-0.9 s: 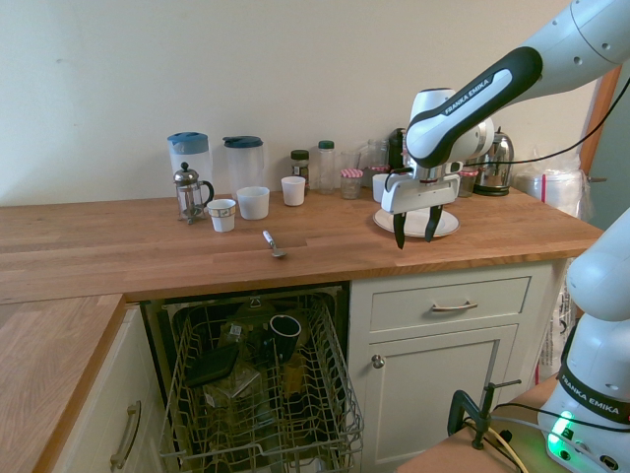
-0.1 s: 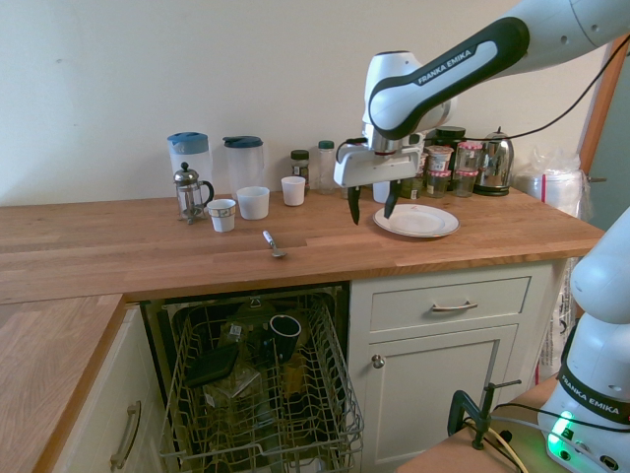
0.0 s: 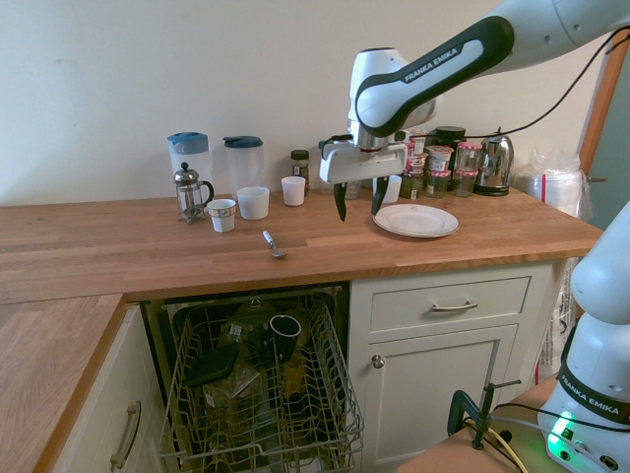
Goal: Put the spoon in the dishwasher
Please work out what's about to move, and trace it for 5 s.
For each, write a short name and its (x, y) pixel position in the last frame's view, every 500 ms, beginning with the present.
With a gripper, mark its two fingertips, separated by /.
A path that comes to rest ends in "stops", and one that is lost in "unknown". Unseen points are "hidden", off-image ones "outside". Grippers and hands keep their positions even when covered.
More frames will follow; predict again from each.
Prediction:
metal spoon with white handle: (274, 244) (274, 244) (274, 244) (274, 244) (274, 244) (274, 244) (275, 244) (282, 242) (307, 222) (307, 229) (326, 252)
robot gripper with black fingers: (343, 221)/(373, 215) (289, 222)/(320, 216) (265, 239)/(295, 234) (259, 252)/(289, 247) (261, 253)/(287, 248) (266, 252)/(285, 249) (274, 251)/(282, 250) (282, 248)/(286, 248) (305, 228)/(310, 227) (304, 236)/(309, 236) (322, 260)/(328, 259)

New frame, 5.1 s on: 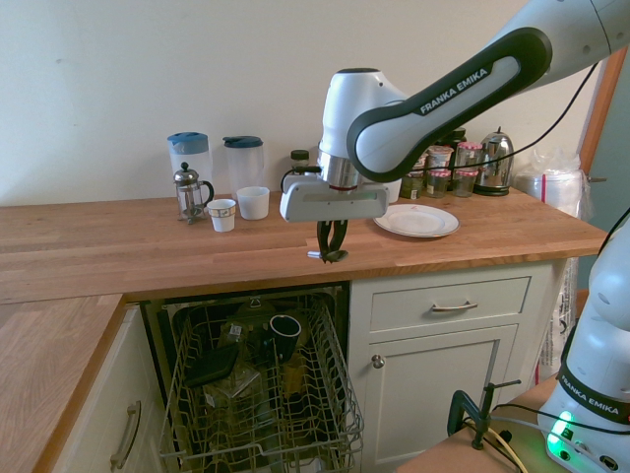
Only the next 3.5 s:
metal spoon with white handle: (329, 255) (314, 306) (301, 346) (297, 376) (303, 394) (304, 407) (301, 420) (298, 433)
robot gripper with black fingers: (325, 263)/(331, 262) (313, 312)/(318, 311) (299, 351)/(305, 350) (295, 380)/(301, 379) (301, 398)/(308, 397) (301, 409)/(311, 407) (291, 413)/(309, 410) (282, 417)/(307, 413)

